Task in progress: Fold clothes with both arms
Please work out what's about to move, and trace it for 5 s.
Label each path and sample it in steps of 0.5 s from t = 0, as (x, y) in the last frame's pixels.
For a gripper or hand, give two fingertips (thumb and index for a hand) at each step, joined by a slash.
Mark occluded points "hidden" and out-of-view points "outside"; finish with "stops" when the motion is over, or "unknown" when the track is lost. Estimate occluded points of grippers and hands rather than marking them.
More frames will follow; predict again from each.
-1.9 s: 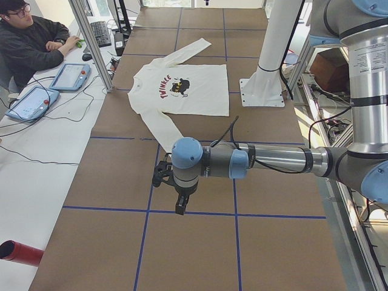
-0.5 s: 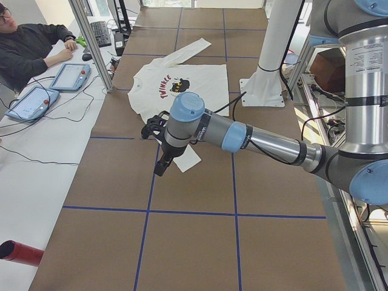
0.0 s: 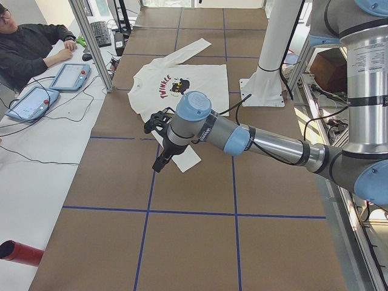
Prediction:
robot's right gripper: (200, 4)/outside (200, 17)/(199, 13) (201, 35)/(201, 31) (202, 39)/(202, 36) (202, 40)/(202, 37) (202, 41)/(202, 39) (202, 40)/(202, 40) (197, 39)/(197, 39) (180, 41)/(180, 41) (161, 45)/(161, 45) (152, 68)/(152, 68)

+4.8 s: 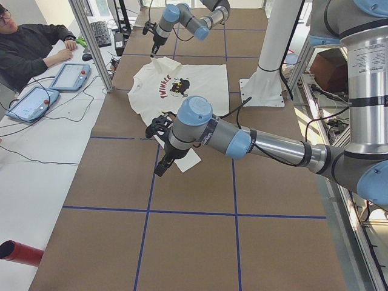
robot's left gripper: (160, 173)/(174, 157) (160, 173)/(174, 157) (160, 174)/(174, 157) (160, 174)/(174, 157) (155, 172)/(169, 156) (155, 161)/(169, 146) (172, 153)/(181, 139) (187, 160)/(195, 147) (191, 165)/(199, 155) (194, 165)/(201, 156) (195, 165)/(201, 157)
robot's right gripper: (152, 58)/(152, 58) (157, 81)/(157, 81) (158, 90)/(158, 89) (156, 92)/(158, 89) (148, 85)/(154, 76) (147, 64)/(150, 55) (155, 41)/(155, 34) (170, 29)/(169, 23) (178, 25)/(176, 18) stops

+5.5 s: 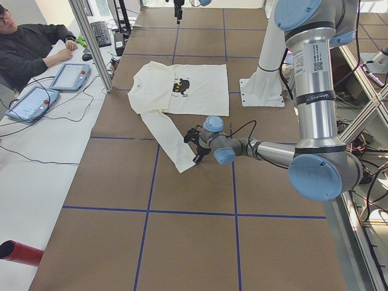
cream long-sleeved shirt: (176, 97) (176, 97) (175, 96) (175, 93) (175, 92) (176, 90) stops
robot's left gripper: (195, 164)/(200, 158) (197, 160)/(197, 160) (182, 142)/(182, 142) (161, 115)/(161, 115) (147, 88)/(147, 88) (146, 58)/(146, 58) (163, 55)/(163, 55) (168, 58)/(170, 55) (164, 68)/(169, 58) (162, 83)/(170, 73) (175, 92)/(180, 81)
robot's right gripper: (179, 25)/(176, 18) (178, 25)/(176, 18) (179, 25)/(177, 18) (180, 24)/(178, 18) (180, 24)/(178, 17) (180, 23)/(178, 17) (179, 23)/(178, 16) (179, 23)/(177, 16) (176, 27)/(173, 21) (176, 35)/(174, 30) (188, 39)/(188, 34)

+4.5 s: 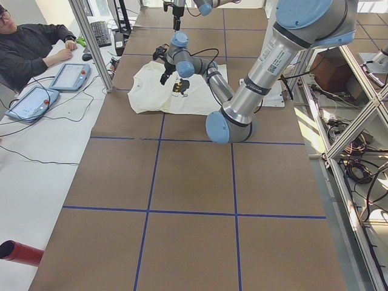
robot's left gripper: (163, 84)/(170, 74) (176, 92)/(181, 81) (195, 103)/(198, 90) (214, 111)/(213, 102) (223, 115)/(222, 109) (228, 117)/(227, 111) (228, 114)/(228, 114) (228, 115)/(228, 114) (227, 113)/(227, 113) (225, 111)/(225, 111) (224, 111)/(224, 111)
robot's right gripper: (176, 36)/(175, 30) (189, 40)/(189, 35) (205, 47)/(206, 43) (216, 55)/(219, 52) (217, 57)/(220, 53) (217, 57)/(220, 53) (217, 57)/(220, 53) (217, 57)/(220, 53) (219, 59)/(222, 55) (220, 64)/(223, 61) (222, 66)/(225, 63)

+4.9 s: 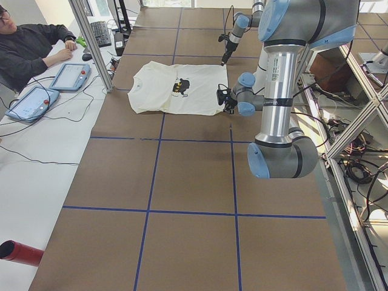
cream long-sleeved shirt: (178, 89) (178, 89) (178, 89) (179, 87) (185, 86) (188, 86) (183, 87) (178, 88) (175, 89) stops
hand on the right: (67, 49)/(72, 52) (67, 49)/(72, 52) (67, 49)/(72, 52) (67, 49)/(72, 52) (67, 49)/(72, 52) (67, 49)/(72, 52) (67, 49)/(72, 52) (67, 49)/(72, 52) (66, 48)/(71, 51) (63, 44)/(69, 47) (59, 39)/(67, 43)
robot's left gripper: (224, 111)/(224, 111) (224, 111)/(224, 111) (224, 111)/(223, 111) (225, 106)/(225, 106) (237, 85)/(237, 85) (222, 77)/(222, 77) (189, 81)/(189, 80) (167, 89)/(167, 89) (156, 101)/(156, 101) (160, 108)/(160, 108) (161, 109)/(163, 104)
robot's right gripper: (222, 66)/(225, 63) (224, 67)/(226, 65) (225, 66)/(225, 66) (226, 59)/(227, 59) (233, 43)/(233, 43) (223, 37)/(223, 37) (199, 37)/(200, 37) (182, 42)/(182, 42) (172, 54)/(172, 53) (169, 61)/(169, 61) (167, 63)/(170, 59)

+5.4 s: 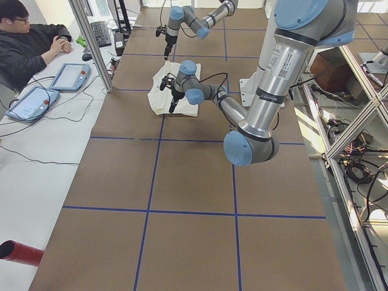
cream long-sleeved shirt: (175, 89) (175, 89) (175, 89) (175, 89) (175, 89) (175, 90) (170, 95) (165, 100) (163, 102) (160, 103) (158, 104)
robot's left gripper: (170, 112)/(174, 101) (191, 119)/(193, 109) (193, 118)/(194, 112) (193, 116)/(194, 111) (195, 116)/(195, 112) (195, 114)/(195, 113) (171, 122)/(171, 121) (135, 122)/(135, 122) (124, 125)/(126, 122) (127, 126)/(135, 116) (128, 125)/(136, 115)
robot's right gripper: (166, 60)/(169, 54) (166, 59)/(169, 53) (166, 59)/(169, 53) (166, 59)/(169, 53) (166, 59)/(169, 53) (166, 59)/(169, 53) (166, 60)/(169, 53) (166, 60)/(169, 53) (167, 63)/(170, 56) (164, 74)/(169, 68) (165, 82)/(169, 78)

